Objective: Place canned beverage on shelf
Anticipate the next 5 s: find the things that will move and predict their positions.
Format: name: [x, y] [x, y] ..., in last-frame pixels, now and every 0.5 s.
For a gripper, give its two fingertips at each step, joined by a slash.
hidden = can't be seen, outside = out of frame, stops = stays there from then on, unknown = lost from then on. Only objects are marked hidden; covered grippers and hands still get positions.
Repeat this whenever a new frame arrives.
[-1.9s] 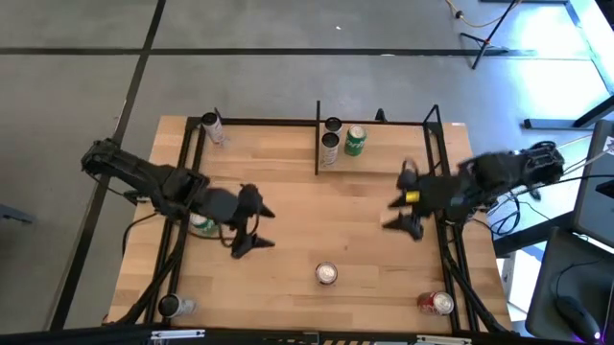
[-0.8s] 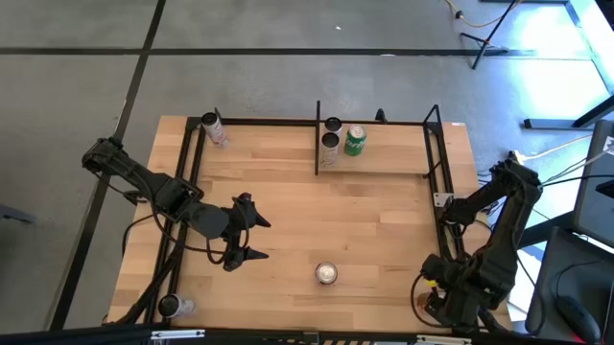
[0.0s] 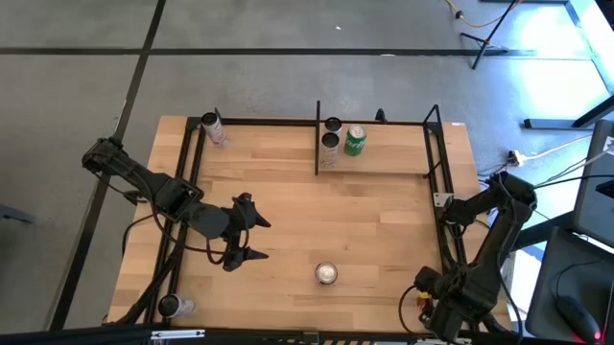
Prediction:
red soda can: [435, 303] [435, 303] [435, 303] hidden hidden hidden [362, 212] stops
robot's right gripper: [435, 310]/[449, 291] [436, 312]/[448, 292] [435, 310]/[445, 294] [407, 275]/[416, 259] [386, 235]/[392, 219] [378, 226]/[385, 210] [377, 224]/[385, 202] [363, 210]/[374, 192] [362, 210]/[375, 192] [360, 212]/[371, 193] [356, 213]/[366, 194]

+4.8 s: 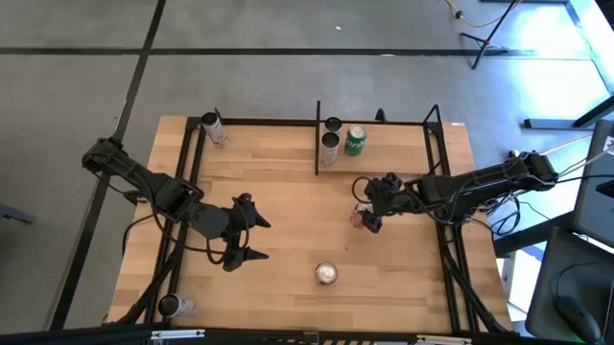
red soda can: [361, 215] [361, 214] [362, 213] [364, 209] [370, 189] [384, 158] [383, 147] [378, 145] stops
robot's left gripper: [271, 228]/[268, 256] [271, 228]/[268, 256] [271, 228]/[268, 255] [271, 228]/[268, 256] [266, 213]/[263, 239] [273, 184]/[275, 206] [275, 168]/[279, 188] [275, 163]/[280, 183] [276, 162]/[280, 182] [275, 169]/[279, 189] [232, 191]/[245, 208]
robot's right gripper: [358, 211]/[369, 192] [358, 213]/[369, 194] [360, 220]/[370, 201] [362, 216]/[369, 203] [372, 192]/[377, 177] [384, 160]/[388, 147] [382, 149]/[387, 136] [378, 147]/[382, 135] [384, 141]/[391, 124] [380, 135]/[380, 120] [364, 170]/[359, 149]

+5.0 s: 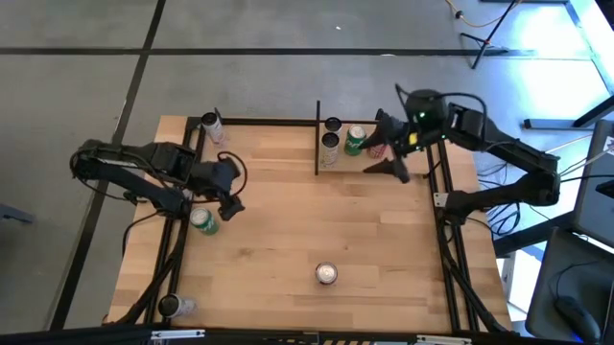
green soda can: [204, 221] [204, 221] [204, 221] [204, 221] [210, 222] [230, 225] hidden hidden hidden hidden [311, 229]
robot's left gripper: [232, 191]/[245, 208] [204, 194]/[212, 216] [199, 203]/[201, 227] [201, 207]/[202, 230] [204, 214]/[206, 229] [232, 211]/[236, 226] [283, 209]/[287, 224] [307, 216]/[311, 231] [307, 217]/[312, 238] [292, 212]/[295, 236] [295, 217]/[301, 239]
robot's right gripper: [364, 170]/[359, 149] [338, 183]/[338, 165] [329, 203]/[331, 184] [328, 204]/[332, 184] [334, 210]/[338, 189] [362, 220]/[364, 199] [368, 221]/[372, 202] [369, 223]/[373, 205] [365, 224]/[369, 205] [350, 224]/[352, 205] [326, 231]/[327, 211]

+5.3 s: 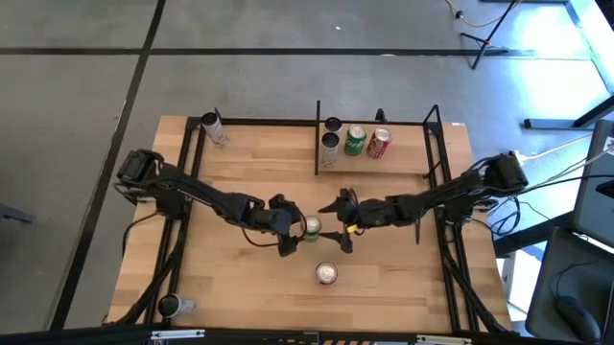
green soda can: [311, 229] [308, 227] [309, 222] [326, 201] [355, 173] [356, 164] [353, 160] [352, 157] stops
robot's left gripper: [299, 217]/[304, 238] [304, 219]/[308, 240] [299, 215]/[303, 237] [291, 202]/[297, 224] [292, 203]/[298, 225] [292, 203]/[298, 225] [292, 202]/[298, 223] [292, 201]/[298, 223] [292, 201]/[298, 223] [292, 202]/[298, 224] [294, 210]/[299, 231]
robot's right gripper: [318, 233]/[319, 213] [304, 235]/[305, 215] [306, 228]/[308, 212] [323, 206]/[327, 190] [351, 177]/[356, 162] [352, 163]/[359, 151] [349, 160]/[357, 148] [349, 155]/[357, 143] [349, 154]/[362, 138] [353, 149]/[366, 132] [359, 170]/[365, 150]

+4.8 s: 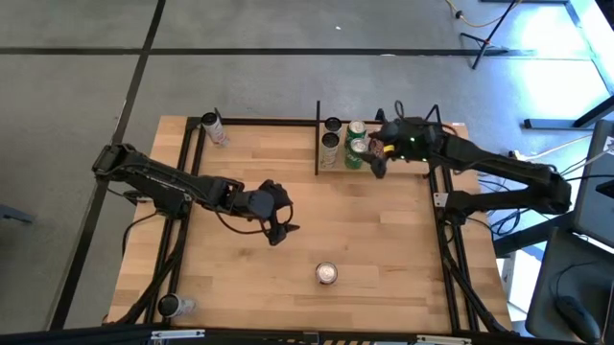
red soda can: [326, 273] [326, 273] [326, 273] [326, 273] [326, 273] [324, 268] [325, 266] [325, 264] [325, 261] [329, 253] [353, 222]
robot's left gripper: [293, 205]/[299, 226] [293, 222]/[298, 242] [299, 242]/[304, 263] [306, 240]/[312, 261] [311, 251]/[316, 273] [309, 257]/[312, 279] [309, 251]/[314, 273] [305, 265]/[308, 287] [302, 271]/[304, 294] [300, 271]/[304, 294] [290, 259]/[294, 281]
robot's right gripper: [358, 156]/[368, 138] [356, 203]/[357, 180] [357, 251]/[355, 228] [343, 286]/[345, 264] [335, 281]/[340, 260] [338, 271]/[343, 251] [336, 278]/[342, 256] [329, 278]/[334, 254] [318, 274]/[325, 251] [317, 265]/[323, 248] [346, 225]/[354, 209]

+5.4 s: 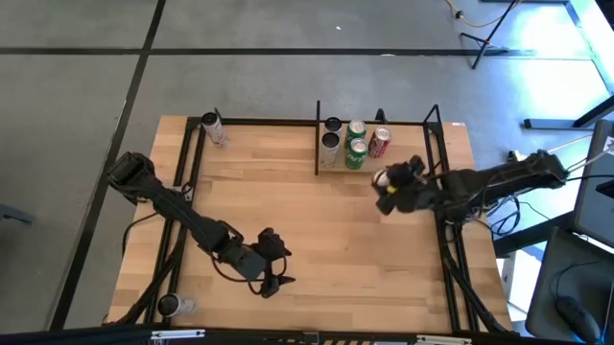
red soda can: [382, 183] [386, 164] [384, 158] [383, 155] stops
robot's left gripper: [292, 256]/[295, 279] [295, 248]/[299, 270] [295, 249]/[299, 271] [295, 249]/[299, 271] [294, 252]/[298, 275] [294, 247]/[299, 268] [260, 159]/[277, 172] [210, 114]/[232, 120] [203, 112]/[224, 120] [201, 115]/[221, 123] [207, 121]/[224, 128]
robot's right gripper: [373, 183]/[384, 170] [378, 161]/[390, 152] [379, 154]/[390, 147] [376, 151]/[387, 145] [371, 147]/[387, 137] [367, 144]/[378, 132] [362, 161]/[370, 145] [359, 159]/[368, 141] [350, 163]/[359, 144] stops

